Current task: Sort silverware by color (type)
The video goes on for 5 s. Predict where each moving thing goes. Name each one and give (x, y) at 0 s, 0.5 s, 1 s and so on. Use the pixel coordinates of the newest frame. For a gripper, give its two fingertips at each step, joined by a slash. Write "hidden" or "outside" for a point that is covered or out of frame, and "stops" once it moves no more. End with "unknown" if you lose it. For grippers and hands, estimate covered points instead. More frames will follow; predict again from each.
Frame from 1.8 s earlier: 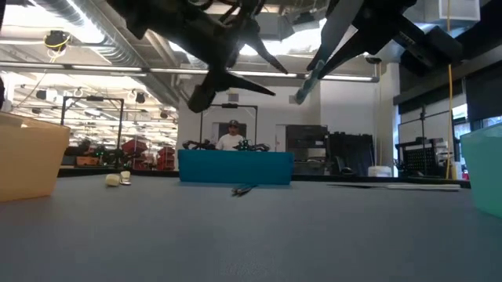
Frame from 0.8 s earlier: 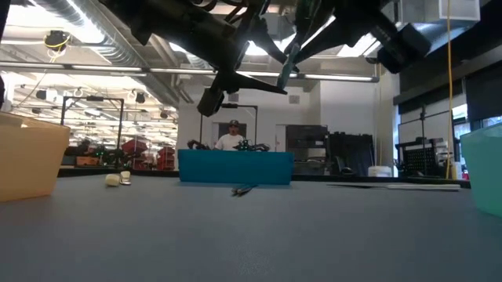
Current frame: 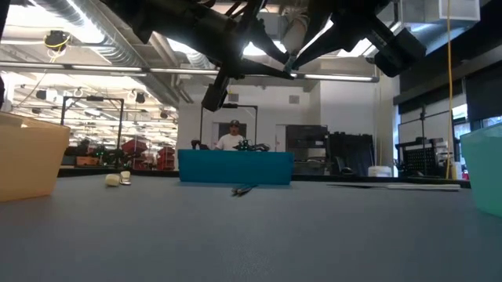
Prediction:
gray-handled utensil: (293, 44) (293, 44) (273, 78) (245, 86) (196, 52) (166, 13) hidden hidden hidden hidden hidden
robot's left gripper: (292, 80)/(295, 74) (292, 81)/(294, 76) (288, 89)/(290, 85) (286, 87)/(289, 82) (265, 53)/(267, 47) (151, 23)/(153, 17) (42, 47)/(43, 42) outside outside outside outside
robot's right gripper: (292, 60)/(291, 59) (293, 59)/(292, 58) (301, 64)/(282, 46) (309, 59)/(285, 43) (338, 49)/(308, 38) (340, 55)/(310, 44) stops

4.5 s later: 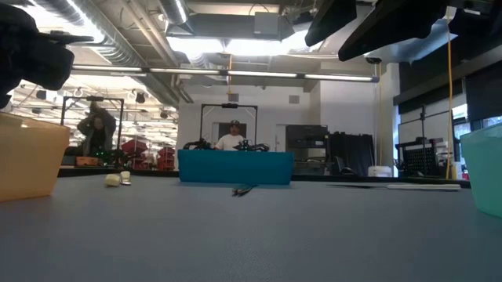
robot's left gripper: outside outside outside outside outside outside (15, 38)/(38, 5) (109, 42)/(120, 15) (140, 56)/(149, 35) (153, 76)/(164, 61) (153, 97)/(165, 82)
robot's right gripper: (339, 54)/(310, 43) (339, 54)/(310, 43) (339, 54)/(310, 43) (331, 56)/(306, 45) (332, 57)/(306, 45) (324, 60)/(300, 48) (307, 72)/(288, 61) (295, 74)/(278, 65) (300, 73)/(285, 68) (334, 66)/(317, 66) (342, 71)/(323, 70)

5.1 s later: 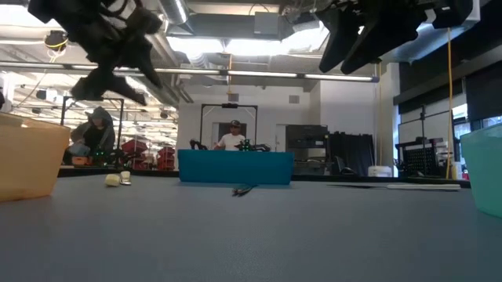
cream-handled knife: (113, 180) (113, 180) (113, 180) (112, 180) (100, 180) (90, 180) (86, 179) (88, 177) (91, 168) (114, 143) (165, 105)
robot's left gripper: (148, 103)/(161, 88) (100, 145)/(121, 137) (96, 170)/(117, 166) (101, 179)/(123, 176) (92, 181)/(114, 179) (72, 181)/(94, 182) (73, 182)/(88, 183) (71, 186)/(81, 187) (82, 173)/(92, 173) (109, 146)/(118, 143) (191, 79)/(197, 70)
robot's right gripper: (343, 71)/(324, 71) (343, 72)/(324, 71) (343, 72)/(324, 71) (345, 71)/(325, 71) (348, 70)/(327, 71) (348, 70)/(327, 71) (348, 70)/(327, 71) (348, 70)/(327, 71) (358, 66)/(336, 68) (364, 55)/(342, 58) (343, 34)/(323, 38)

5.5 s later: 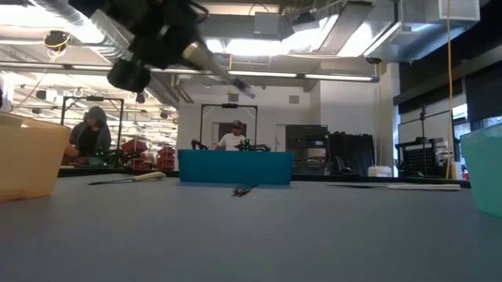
cream-handled knife: (217, 68) (235, 65) (253, 61) (253, 60) (257, 64) (260, 66) (264, 68) (311, 34) (339, 14) hidden hidden
robot's left gripper: (206, 68)/(213, 57) (236, 61)/(243, 47) (242, 56)/(250, 40) (243, 54)/(251, 39) (242, 55)/(250, 38) (242, 57)/(251, 37) (238, 53)/(248, 33) (248, 65)/(254, 45) (254, 74)/(258, 57) stops
robot's right gripper: outside (272, 27)/(255, 20) (262, 71)/(247, 59) (258, 85)/(244, 72) (251, 78)/(249, 77) (251, 78)/(250, 77) (258, 80)/(256, 80) (300, 56)/(298, 55) outside outside outside

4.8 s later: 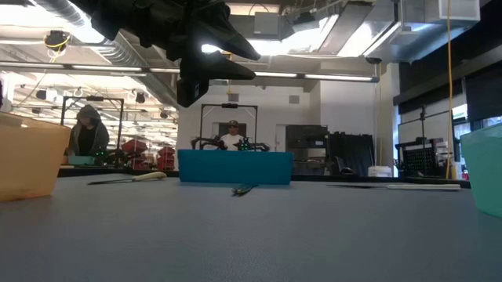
cream-handled knife: hidden (491, 5) (493, 48) (494, 65) (489, 100) hidden hidden hidden hidden hidden hidden
robot's right gripper: outside outside outside outside outside outside outside outside outside outside outside/(432, 1)

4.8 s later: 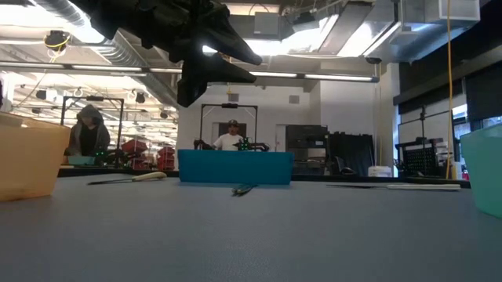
robot's right gripper: outside (409, 1)/(406, 8) (391, 21)/(391, 24) (389, 48)/(389, 48) (390, 112)/(389, 113) (404, 145)/(401, 145) (398, 157)/(396, 158) (399, 168)/(397, 169) (403, 181)/(399, 181) (402, 187)/(398, 187) (401, 191)/(397, 189)

